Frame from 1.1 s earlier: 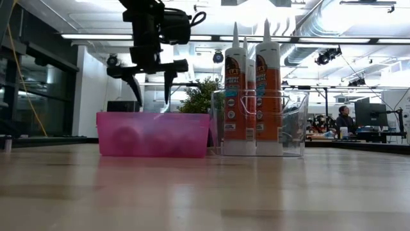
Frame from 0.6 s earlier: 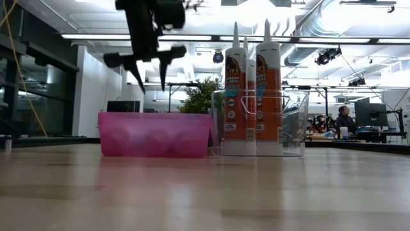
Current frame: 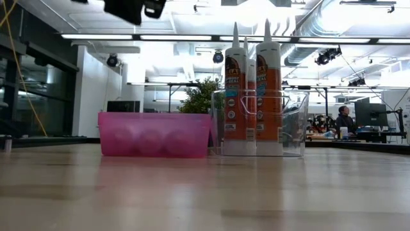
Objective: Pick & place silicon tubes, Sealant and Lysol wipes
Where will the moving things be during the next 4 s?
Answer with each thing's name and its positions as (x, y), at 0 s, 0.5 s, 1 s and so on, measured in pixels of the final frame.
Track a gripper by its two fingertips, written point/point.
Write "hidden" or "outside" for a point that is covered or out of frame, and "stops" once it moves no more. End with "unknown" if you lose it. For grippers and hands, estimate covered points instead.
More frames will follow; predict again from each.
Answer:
robot's left gripper: (138, 26)/(138, 26) (125, 19)/(125, 19) (118, 8)/(118, 8) (116, 22)/(116, 22) (123, 29)/(123, 29) (115, 26)/(115, 26) (111, 17)/(111, 17) (103, 12)/(103, 12) (104, 41)/(104, 41)
robot's right gripper: outside outside outside/(330, 20) (327, 28)/(334, 55) (320, 28)/(322, 55) (331, 13)/(329, 40) (334, 10)/(331, 37) stops

